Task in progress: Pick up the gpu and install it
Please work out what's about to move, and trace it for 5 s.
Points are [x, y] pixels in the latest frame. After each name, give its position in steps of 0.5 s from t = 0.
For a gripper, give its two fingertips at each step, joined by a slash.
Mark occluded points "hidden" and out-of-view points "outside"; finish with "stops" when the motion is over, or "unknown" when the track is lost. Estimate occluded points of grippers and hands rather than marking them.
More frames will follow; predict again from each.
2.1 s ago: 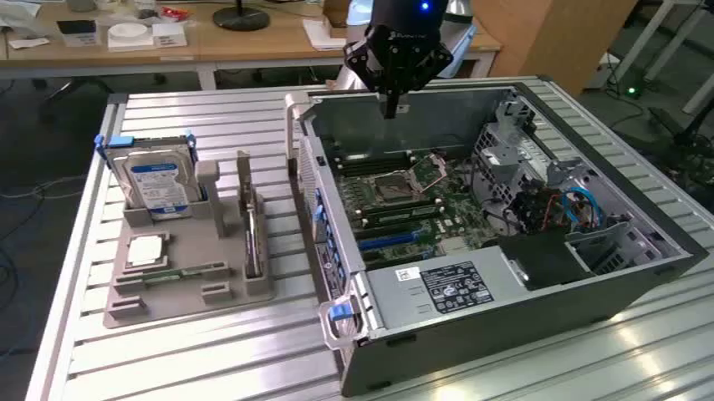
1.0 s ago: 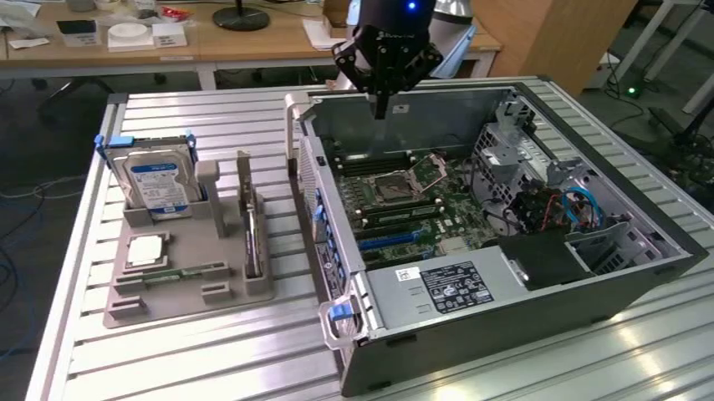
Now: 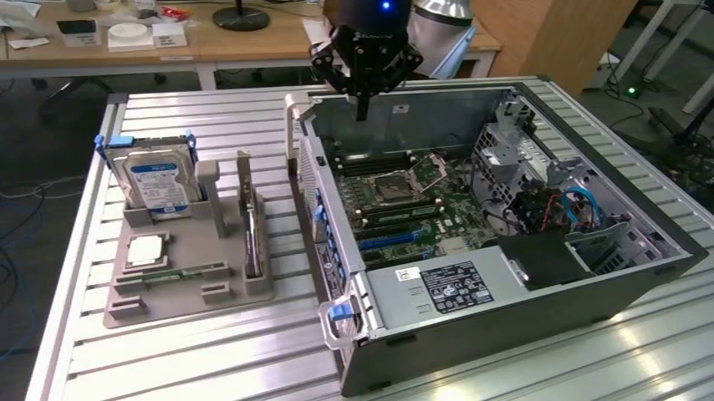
gripper: [359, 117]/[359, 117] [350, 117]/[350, 117] [340, 118]/[340, 118] [329, 120]/[329, 120] [318, 121]/[318, 121] [307, 122]/[307, 122] [295, 123]/[295, 123] [284, 124]/[284, 124] [273, 126]/[273, 126] [262, 127]/[261, 127] [250, 128]/[249, 128]

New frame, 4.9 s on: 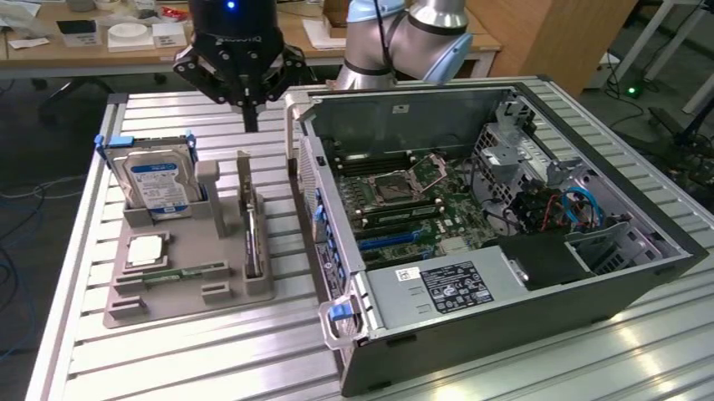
gripper: [252, 128]/[252, 128] [240, 129]/[240, 129] [231, 130]/[230, 130] [230, 130]/[230, 130] [230, 130]/[230, 130] [231, 130]/[230, 130] [237, 130]/[223, 131] [247, 128]/[213, 130] [249, 128]/[210, 131] [247, 129]/[208, 133] [246, 134]/[207, 138]

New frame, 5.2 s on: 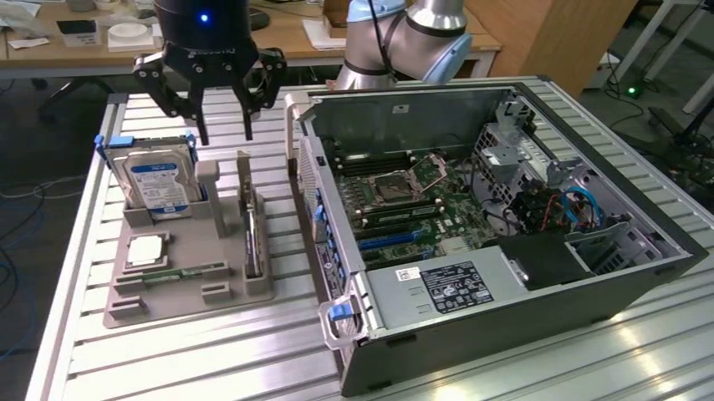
gripper: [247, 136]/[207, 140] [247, 142]/[208, 146] [249, 148]/[210, 152] [250, 152]/[212, 156] [251, 156]/[213, 161] [252, 161]/[214, 165] [253, 165]/[215, 170] [254, 171]/[217, 176] [256, 175]/[219, 180] [257, 179]/[219, 185] [260, 183]/[218, 189]

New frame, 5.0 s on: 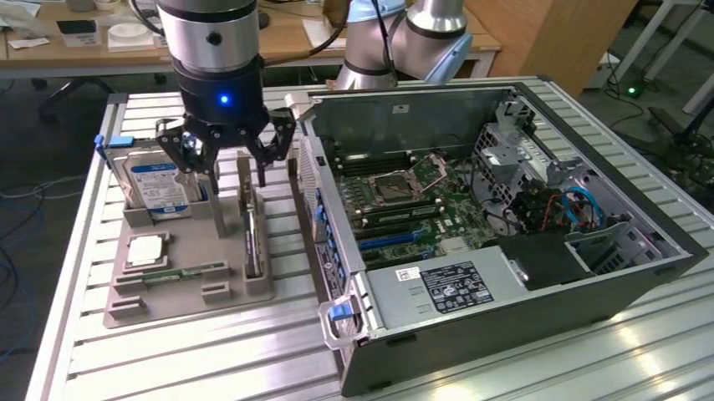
gripper: [260, 183]/[218, 189] [261, 189]/[219, 194] [262, 194]/[221, 199] [262, 199]/[222, 204] [263, 204]/[223, 209] [264, 208]/[224, 213] [264, 213]/[225, 218] [265, 217]/[226, 222] [265, 222]/[227, 226] [266, 226]/[229, 229] [267, 230]/[230, 233]

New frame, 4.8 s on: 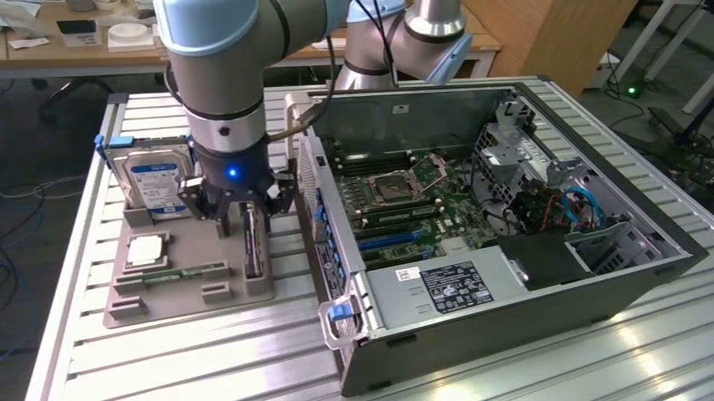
gripper: [266, 228]/[229, 231] [267, 232]/[230, 235] [268, 237]/[232, 240] [268, 238]/[232, 241] [268, 238]/[232, 241] [269, 239]/[233, 243] [270, 239]/[234, 243] [267, 240]/[237, 243] [268, 240]/[238, 243] stops

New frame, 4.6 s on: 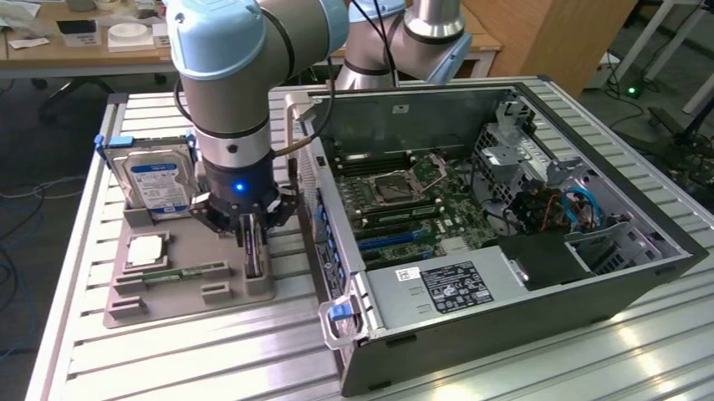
graphics card: [251, 225] [251, 225] [251, 225] [251, 225] [251, 223] [251, 220] [249, 212] [247, 203] [246, 194] [244, 184] [243, 174]
gripper: [267, 240]/[239, 243] [262, 241]/[244, 243] [260, 241]/[246, 243] [260, 241]/[247, 243] [260, 241]/[247, 243] [259, 234]/[246, 236] [258, 225]/[244, 226] [256, 214]/[242, 215] [255, 203]/[240, 205] [254, 199]/[239, 201] [252, 188]/[237, 190]

